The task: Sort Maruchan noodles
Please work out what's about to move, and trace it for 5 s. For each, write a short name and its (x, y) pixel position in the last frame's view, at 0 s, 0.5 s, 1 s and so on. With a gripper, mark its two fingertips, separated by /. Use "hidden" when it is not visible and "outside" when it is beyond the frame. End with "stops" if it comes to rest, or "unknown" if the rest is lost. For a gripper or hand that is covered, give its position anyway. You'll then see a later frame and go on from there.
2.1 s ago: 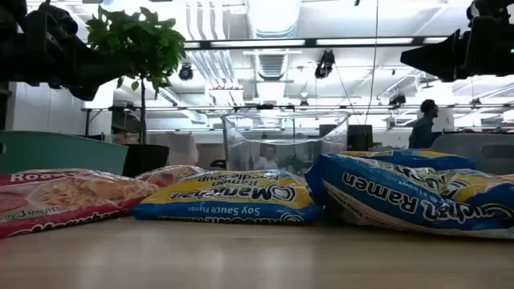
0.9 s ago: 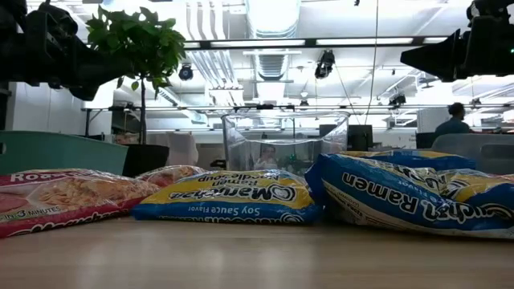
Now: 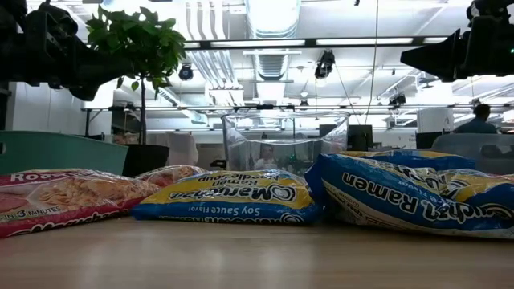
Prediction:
robot's left gripper: (132, 70)/(131, 68) (132, 70)/(131, 68) (132, 70)/(131, 68) (132, 70)/(131, 68) (132, 59)/(131, 56) (122, 12)/(120, 7) outside (183, 5)/(183, 0) (175, 65)/(174, 61) (136, 115)/(134, 112) (121, 142)/(103, 134)
robot's right gripper: (401, 65)/(400, 66) (401, 65)/(400, 66) (401, 64)/(400, 66) (401, 64)/(400, 66) (401, 60)/(400, 67) (397, 31)/(397, 39) (379, 8)/(380, 17) outside/(375, 4) outside/(375, 1) outside outside

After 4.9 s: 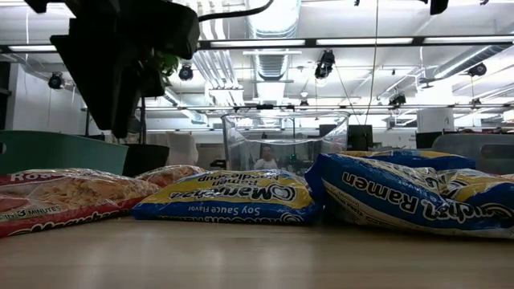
red roast chicken ramen packet: (66, 201) (66, 201) (66, 201) (67, 201) (71, 196) (112, 128) (204, 65) (273, 49) (285, 82) (286, 94) (285, 99)
robot's left gripper: (119, 140)/(105, 133) (127, 161)/(104, 154) (125, 194)/(103, 191) (117, 208)/(100, 207) (103, 204)/(101, 204) (145, 117)/(145, 117) (225, 12)/(225, 12) (280, 39)/(280, 39) (286, 70)/(286, 71) (287, 79)/(288, 79) (285, 83)/(286, 83)
robot's right gripper: outside outside outside outside outside outside outside (383, 9)/(385, 16) (387, 17)/(388, 23) (388, 22)/(389, 28) (388, 22)/(389, 28)

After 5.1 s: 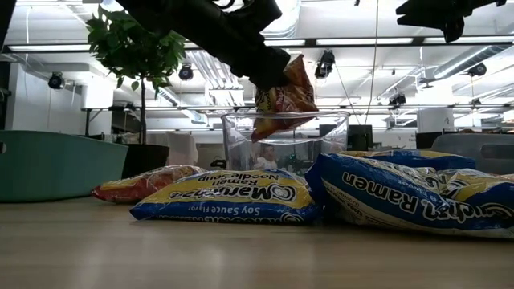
red roast chicken ramen packet: (284, 100) (284, 100) (278, 110) (278, 112) (279, 115) (280, 127) (285, 140) (292, 148) (293, 149) (291, 155) (289, 161)
robot's left gripper: (285, 83)/(285, 83) (285, 83)/(285, 84) (283, 87)/(283, 88) (279, 96)/(279, 96) (279, 95)/(280, 95) (278, 103)/(278, 104) (280, 114)/(284, 117) (278, 111)/(287, 119) (276, 109)/(288, 118) (271, 112)/(284, 121) (273, 102)/(284, 111)
robot's right gripper: (388, 22)/(389, 28) outside/(368, 7) (361, 8)/(365, 10) (370, 38)/(372, 39) stops

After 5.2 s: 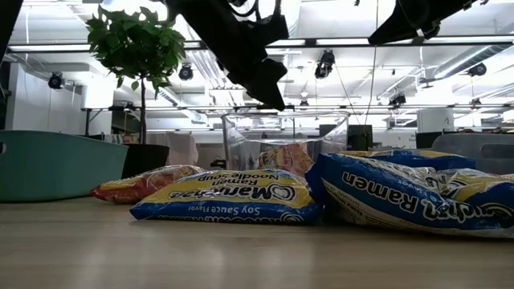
orange and yellow ramen packet: hidden hidden hidden hidden hidden hidden hidden hidden hidden (508, 178) (501, 152)
robot's left gripper: (272, 100)/(282, 109) (270, 75)/(271, 80) (221, 39)/(221, 37) (210, 42)/(210, 42) (209, 45)/(209, 46) (205, 52)/(205, 53) stops
robot's right gripper: (370, 39)/(371, 39) (360, 21)/(361, 23) outside outside outside outside outside outside outside outside outside

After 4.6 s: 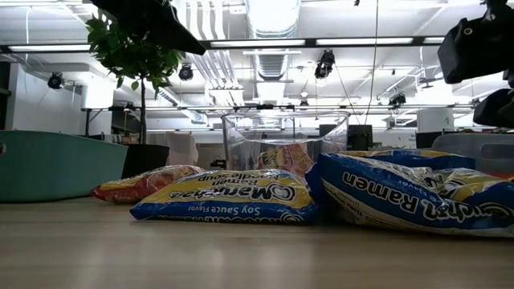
orange and yellow ramen packet: (506, 177) (500, 146) (506, 128) (483, 71) (434, 20) (378, 12) (418, 31) (425, 59) (428, 89) (429, 115) (422, 134)
robot's right gripper: outside outside outside outside outside outside outside (424, 27)/(424, 27) (423, 63)/(423, 63) (423, 91)/(423, 91) (403, 115)/(403, 115)

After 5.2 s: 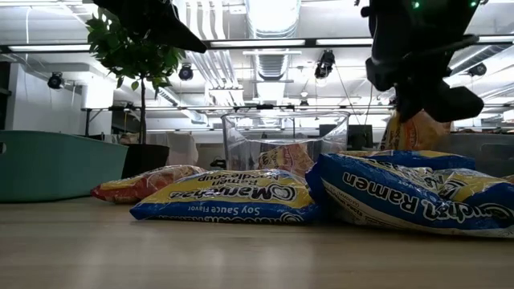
orange and yellow ramen packet: (418, 140) (425, 147) (432, 154) stops
red-orange ramen packet: (153, 184) (153, 184) (153, 184) (153, 184) (153, 184) (152, 180) (152, 176) (168, 150) (207, 93) (240, 46) (247, 44)
robot's left gripper: (206, 51)/(206, 52) (206, 51)/(206, 52) (200, 66)/(202, 64) (193, 81)/(195, 76) (177, 142)/(173, 145) (174, 177)/(170, 184) (170, 180)/(170, 180) (183, 129)/(183, 129) (214, 59)/(214, 59) (245, 29)/(245, 29) (252, 24)/(252, 24)
robot's right gripper: (402, 120)/(401, 119) (396, 114)/(393, 106) (359, 71)/(361, 68) (331, 14)/(332, 18) (334, 17)/(334, 20) (334, 17)/(334, 21) (334, 17)/(334, 21) (329, 14)/(331, 23) (310, 12)/(316, 38) (274, 4)/(286, 36) (258, 17)/(269, 37)

